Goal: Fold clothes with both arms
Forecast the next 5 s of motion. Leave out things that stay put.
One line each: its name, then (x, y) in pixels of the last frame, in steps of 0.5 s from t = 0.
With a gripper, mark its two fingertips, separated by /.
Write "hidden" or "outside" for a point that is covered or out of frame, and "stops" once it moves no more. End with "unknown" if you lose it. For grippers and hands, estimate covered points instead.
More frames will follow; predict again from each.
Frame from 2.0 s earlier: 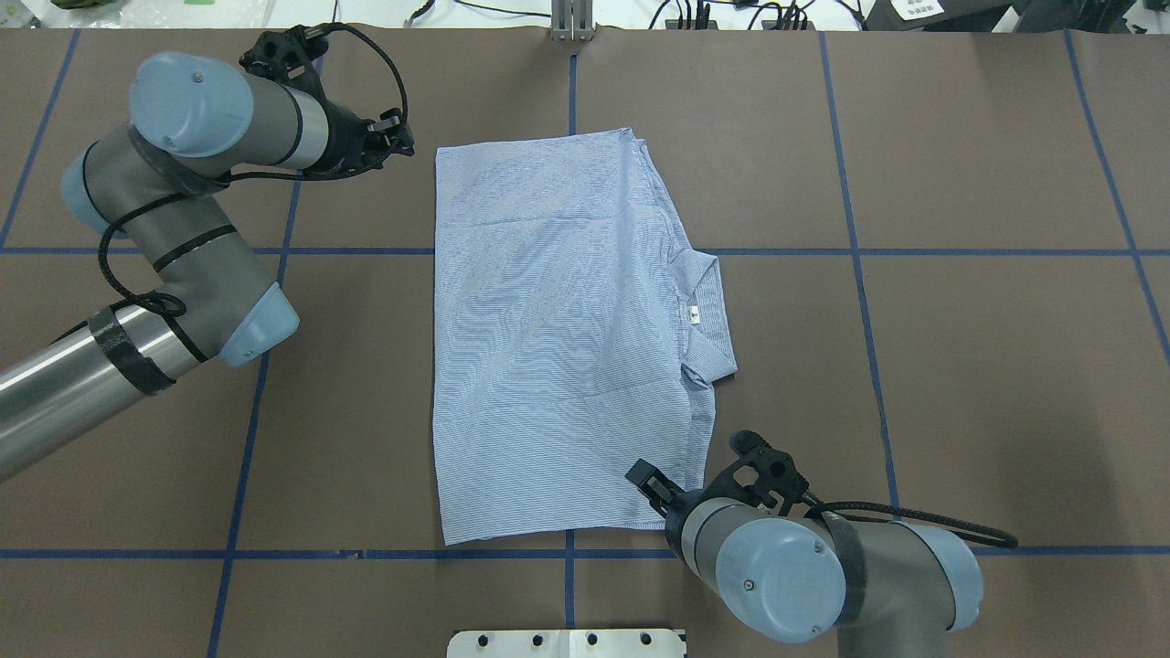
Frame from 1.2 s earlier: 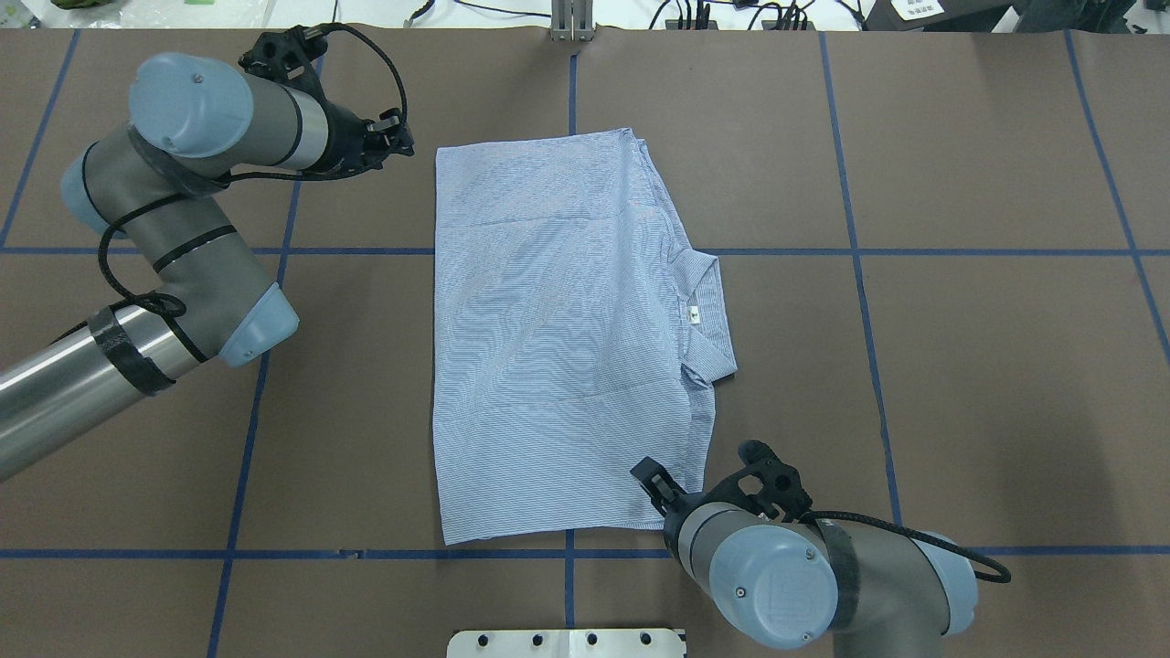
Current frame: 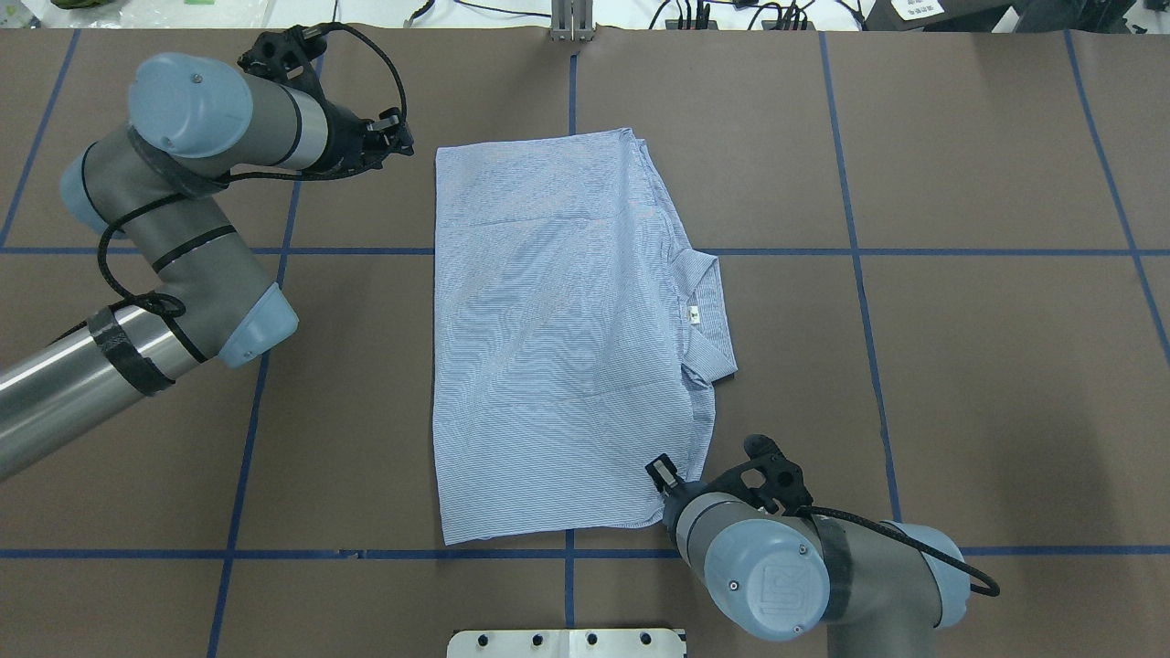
light blue striped shirt: (570, 340) (569, 341) (571, 350) (572, 353) (572, 353) (572, 353) (576, 357) (580, 363) (585, 369) (582, 346) (579, 321)
robot's left gripper: (382, 162)/(411, 149) (403, 202)/(431, 186) (417, 394)/(444, 375) (435, 515)/(461, 494) (430, 538)/(457, 517) (429, 557)/(455, 538) (444, 553)/(445, 553) (452, 550)/(452, 550) (435, 506)/(436, 505) (442, 376)/(442, 376) (433, 284)/(434, 283)
robot's right gripper: (668, 490)/(672, 496) (663, 493)/(665, 496) (663, 510)/(665, 512) (660, 510)/(662, 513) (660, 510)/(662, 513) (662, 510)/(664, 512) (665, 508)/(667, 511) (666, 506)/(668, 509) (700, 481)/(701, 484) (695, 350)/(697, 354) (679, 247)/(680, 250)

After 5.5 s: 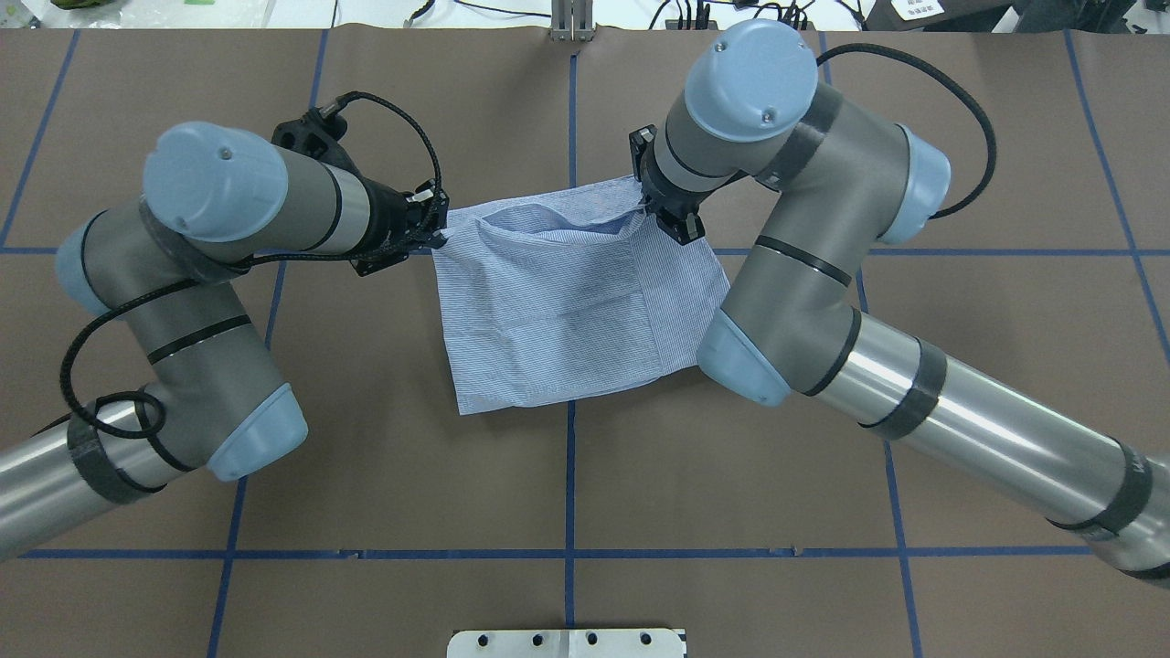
robot's left gripper: (439, 240)/(440, 240) (438, 187)/(439, 185) (384, 131)/(413, 112) (333, 114)/(366, 102) (167, 84)/(202, 86) outside outside outside outside outside outside
robot's right gripper: (648, 208)/(650, 211) (631, 165)/(648, 194) (650, 98)/(686, 152) (741, 85)/(790, 132) (900, 85)/(965, 115) (1082, 167)/(1161, 177) outside outside outside outside outside

